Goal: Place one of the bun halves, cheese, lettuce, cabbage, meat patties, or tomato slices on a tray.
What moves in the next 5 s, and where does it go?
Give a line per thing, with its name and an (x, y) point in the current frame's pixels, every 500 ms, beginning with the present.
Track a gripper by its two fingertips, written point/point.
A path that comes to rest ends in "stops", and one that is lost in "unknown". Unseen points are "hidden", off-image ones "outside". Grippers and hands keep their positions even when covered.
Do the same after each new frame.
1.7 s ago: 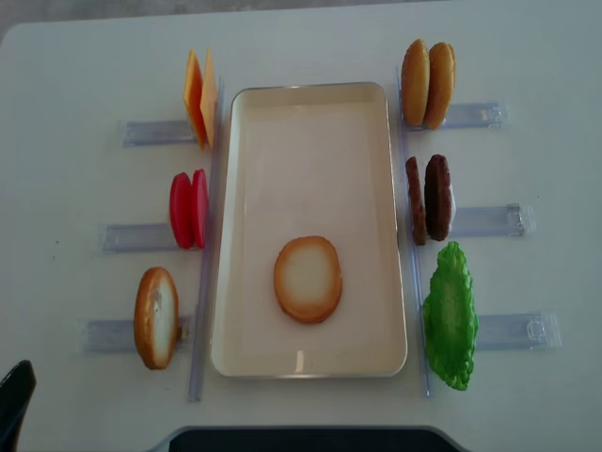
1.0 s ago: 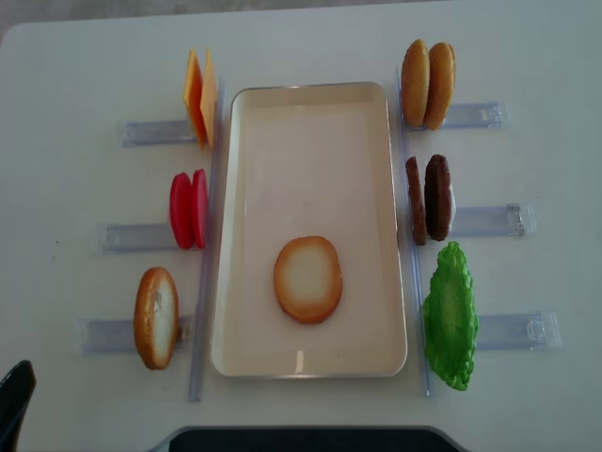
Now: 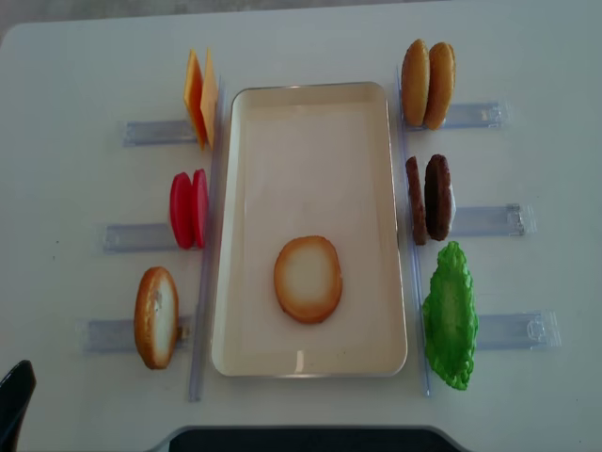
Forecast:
right gripper: outside outside outside outside outside outside (464, 297)/(487, 324) (423, 296)/(446, 318) (408, 297)/(436, 316) (407, 300)/(444, 315) (407, 302)/(452, 315)

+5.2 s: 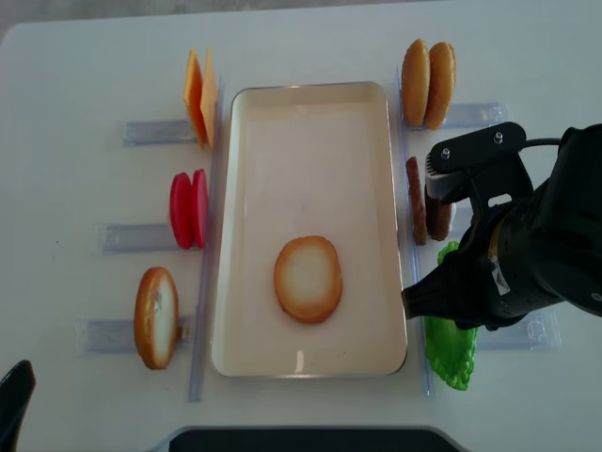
green lettuce leaf: (447, 307) (445, 307) (435, 275) (398, 264) (337, 248) (286, 256) (262, 266) (269, 263) (278, 267) (280, 268) (281, 274)
right gripper: (406, 303)/(455, 315) (410, 306)/(433, 311) (394, 267)/(415, 270) (363, 244)/(383, 248) (317, 223)/(331, 232) (284, 224)/(293, 234) (262, 231)/(269, 243) (275, 227)/(280, 241) (284, 232)/(289, 245) (285, 236)/(290, 248) (285, 242)/(291, 254)

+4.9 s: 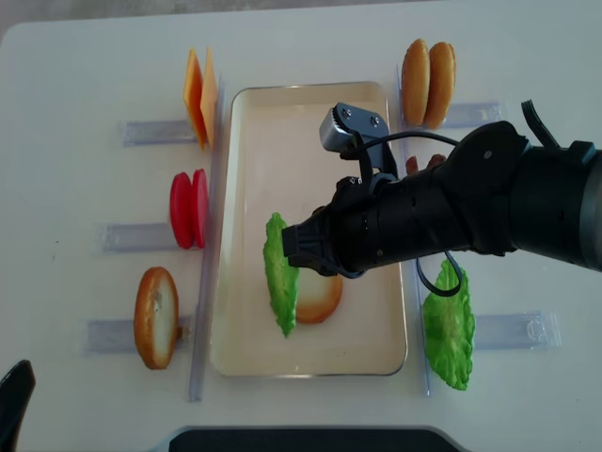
green lettuce leaf: (281, 274) (282, 274) (282, 275) (290, 264) (302, 271) (310, 277) stops
right gripper: (285, 241)/(291, 253) (286, 247)/(291, 255) (287, 252)/(292, 257) (299, 236)/(305, 242) (302, 242)/(321, 250) (306, 239)/(336, 249) (333, 181)/(366, 194) (391, 75)/(427, 89) outside outside outside

